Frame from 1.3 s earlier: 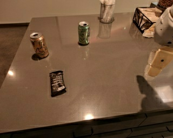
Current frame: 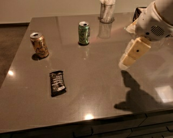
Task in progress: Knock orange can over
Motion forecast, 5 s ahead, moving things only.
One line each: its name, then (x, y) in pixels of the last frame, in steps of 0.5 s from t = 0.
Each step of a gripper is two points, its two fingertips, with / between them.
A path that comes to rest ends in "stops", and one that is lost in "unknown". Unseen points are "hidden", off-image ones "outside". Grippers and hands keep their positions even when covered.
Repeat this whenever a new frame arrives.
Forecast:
robot gripper: (122, 68)/(123, 59) (101, 67)/(103, 59) (86, 66)/(89, 58) (73, 66)/(77, 58) (69, 66)/(73, 58) (63, 63)/(67, 55) (55, 61)/(59, 53) (47, 59)/(51, 51) (38, 57)/(44, 49) (32, 55)/(38, 47) (27, 52)/(33, 44)

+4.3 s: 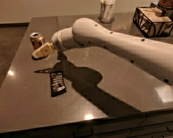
orange can: (39, 45) (39, 45) (39, 45) (41, 44) (45, 42) (52, 40) (60, 40) (64, 42) (67, 45) (70, 47) (63, 49)
robot gripper: (34, 56)/(39, 47) (29, 53)/(34, 45) (26, 49)/(31, 42) (29, 45)/(33, 40) (35, 41)/(38, 37) (42, 40)/(45, 35) (51, 41)/(53, 36) (55, 45)/(57, 39) (59, 48)/(61, 42) (63, 51)/(64, 45) (64, 55)/(66, 47)

